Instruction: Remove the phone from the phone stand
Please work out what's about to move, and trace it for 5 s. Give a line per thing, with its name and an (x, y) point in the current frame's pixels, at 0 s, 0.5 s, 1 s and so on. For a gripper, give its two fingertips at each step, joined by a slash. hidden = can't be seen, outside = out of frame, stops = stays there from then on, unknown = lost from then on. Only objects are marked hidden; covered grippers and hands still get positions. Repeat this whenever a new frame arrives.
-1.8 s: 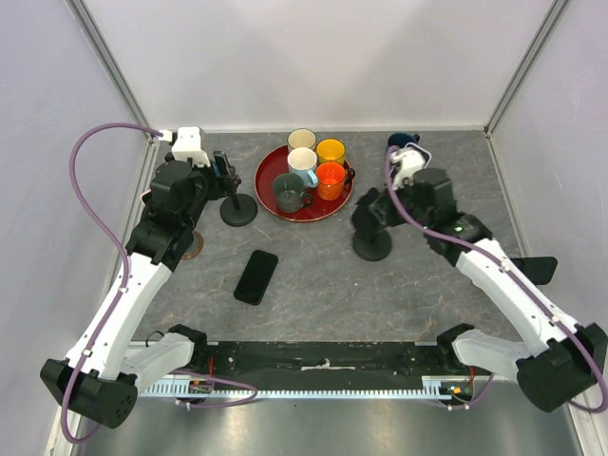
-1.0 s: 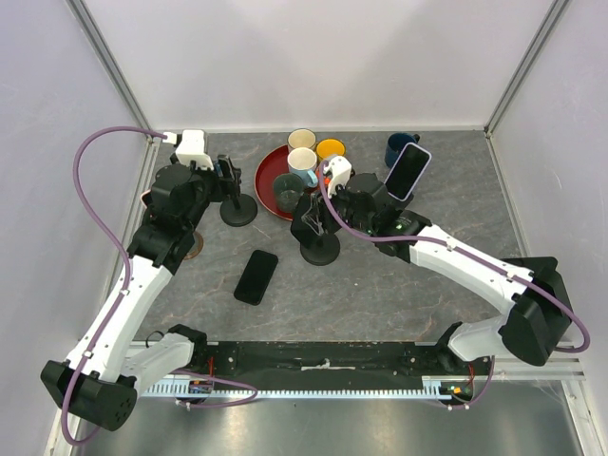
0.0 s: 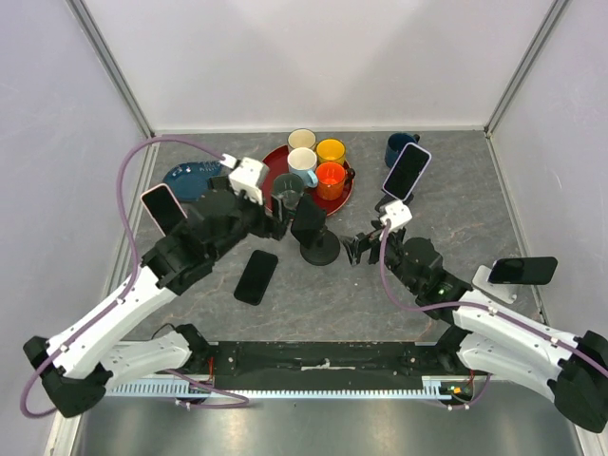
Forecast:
black phone: (308, 219) (308, 219) (308, 219) (308, 221) (308, 223) (307, 224) (307, 224) (305, 224) (303, 225) (300, 230) (292, 242)
robot's left gripper: (265, 198)/(292, 209) (301, 217)/(332, 228) (307, 218)/(333, 225) (304, 213)/(320, 216) (307, 217)/(310, 218) (311, 219)/(314, 219) (311, 219)/(314, 219) (311, 220)/(315, 220) (305, 219)/(308, 220) (297, 220)/(300, 222) (290, 238)/(293, 240)
robot's right gripper: (343, 236)/(372, 221) (351, 235)/(378, 225) (348, 240)/(374, 230) (343, 247)/(367, 235) (321, 251)/(342, 232) (311, 253)/(330, 238) (311, 244)/(322, 237) (312, 243)/(316, 240) (309, 243)/(312, 239) stops

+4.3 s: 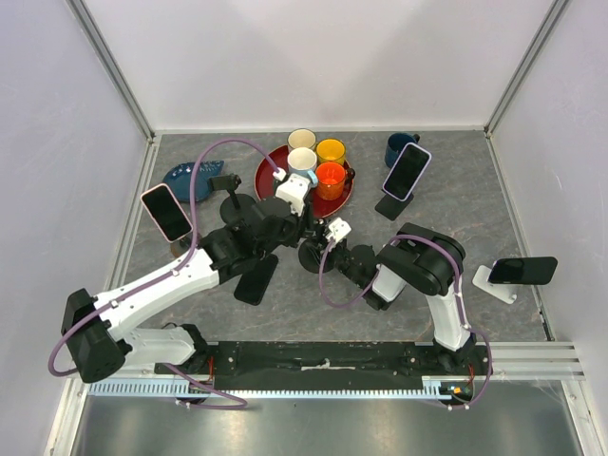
black round-base clamp phone stand: (316, 243) (316, 243) (317, 242) (322, 240) (331, 238) (343, 238) (351, 238) (351, 237) (352, 237) (354, 237) (362, 237)
black phone: (302, 226) (295, 238) (286, 256) (279, 276) (280, 284) (285, 282) (289, 278) (276, 282) (275, 282) (282, 286) (283, 286)
robot's left gripper: (298, 220)/(301, 221) (293, 229)/(296, 231) (284, 252)/(287, 254) (280, 270)/(283, 271) (283, 273)/(287, 274) (294, 268)/(300, 271) (297, 263)/(302, 265) (280, 265)/(283, 266) (278, 265)/(283, 267) (279, 268)/(299, 277) (282, 257)/(312, 264)
robot's right gripper: (308, 242)/(312, 239) (306, 243)/(310, 240) (307, 241)/(311, 238) (315, 238)/(320, 236) (328, 237)/(333, 235) (342, 237)/(347, 236) (353, 236)/(358, 235) stops

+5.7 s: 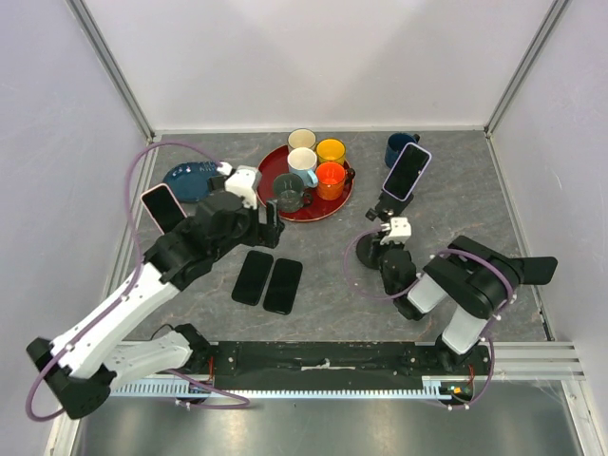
black round-base clamp phone stand: (377, 237) (409, 224) (425, 221) (427, 222) (422, 227) (418, 231) stops
robot's left gripper: (252, 217)/(282, 224) (208, 223)/(241, 227) (199, 221)/(232, 223) (195, 222)/(227, 223) (194, 221)/(226, 222) (194, 222)/(226, 224) (196, 222)/(229, 223) (191, 220)/(226, 219) (187, 223)/(223, 222) stops
robot's right gripper: (374, 232)/(379, 232) (426, 213)/(431, 216) (430, 215)/(434, 218) (427, 222)/(431, 225) (419, 220)/(429, 227) (407, 213)/(435, 226) (416, 201)/(449, 210) (412, 156)/(447, 159) (427, 152)/(449, 162) (418, 153)/(433, 158) (411, 157)/(423, 158)

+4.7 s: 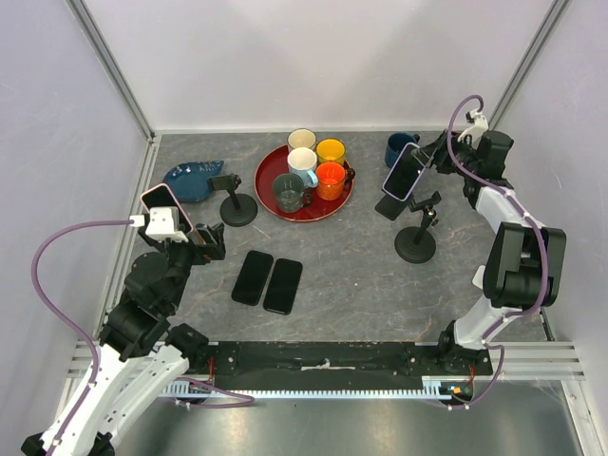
phone in lavender case: (407, 172) (406, 172) (406, 168) (402, 157) (351, 178) (329, 246) (321, 272) (309, 280) (309, 284) (307, 289) (304, 290)
robot's right gripper: (414, 153)/(427, 155) (412, 162)/(418, 162) (414, 160)/(416, 160) (420, 140)/(422, 139) (360, 164)/(362, 164) (333, 232)/(335, 232) (327, 260)/(329, 260) (314, 267)/(317, 268) (316, 269)/(319, 270) (311, 279)/(323, 283) (297, 284)/(318, 285)

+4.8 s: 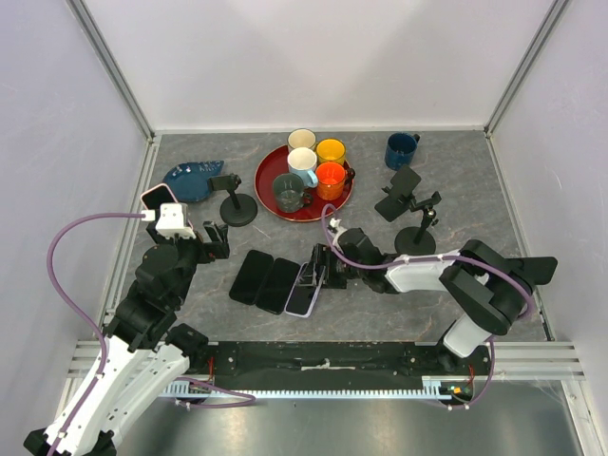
phone in pink case: (167, 213) (167, 213) (167, 213) (167, 213) (167, 213) (167, 213) (167, 213) (165, 209) (168, 204) (207, 219) (269, 248)
robot's left gripper: (190, 225)/(225, 224) (189, 225)/(224, 224) (181, 228)/(216, 222) (147, 216)/(180, 200) (139, 211)/(168, 193) (143, 204)/(171, 187) (143, 206)/(170, 188) (145, 205)/(170, 190) (140, 199)/(166, 183) (178, 198)/(204, 187) (258, 230)/(282, 227)
robot's right gripper: (298, 283)/(317, 285) (309, 285)/(335, 282) (338, 258)/(368, 249) (340, 260)/(368, 248) (339, 261)/(367, 247) (338, 262)/(365, 248) (337, 264)/(364, 249) (337, 264)/(364, 249) (335, 267)/(361, 250) (323, 273)/(343, 250) (301, 275)/(317, 249)

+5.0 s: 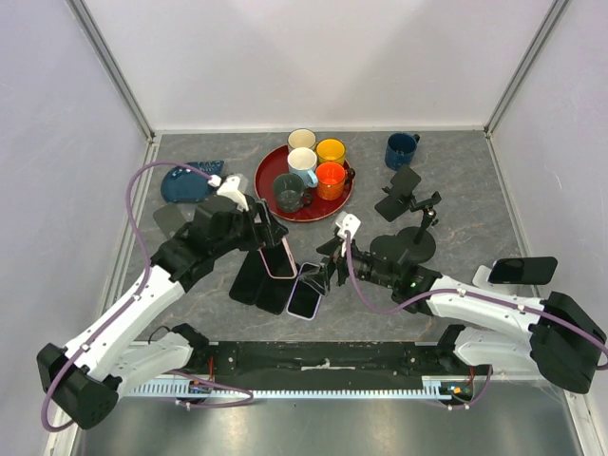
phone in pink case: (275, 251) (290, 256) (290, 257) (307, 263) (339, 270) (347, 287) (338, 290) (332, 289) stops
robot's left gripper: (261, 232)/(285, 229) (278, 238)/(303, 237) (276, 236)/(301, 235) (260, 220)/(288, 221) (213, 195)/(248, 195) (177, 208)/(213, 201) (165, 211)/(200, 201) (166, 211)/(201, 201) (166, 212)/(200, 202) (162, 213)/(196, 203) (159, 222)/(192, 213)
robot's right gripper: (300, 276)/(316, 250) (288, 275)/(304, 254) (292, 261)/(292, 260) (303, 265)/(304, 264) (340, 272)/(342, 272) (350, 296)/(352, 297) (337, 296)/(338, 296) (325, 294)/(332, 298) (331, 288)/(356, 290) (373, 238)/(405, 244) (461, 200)/(499, 213)

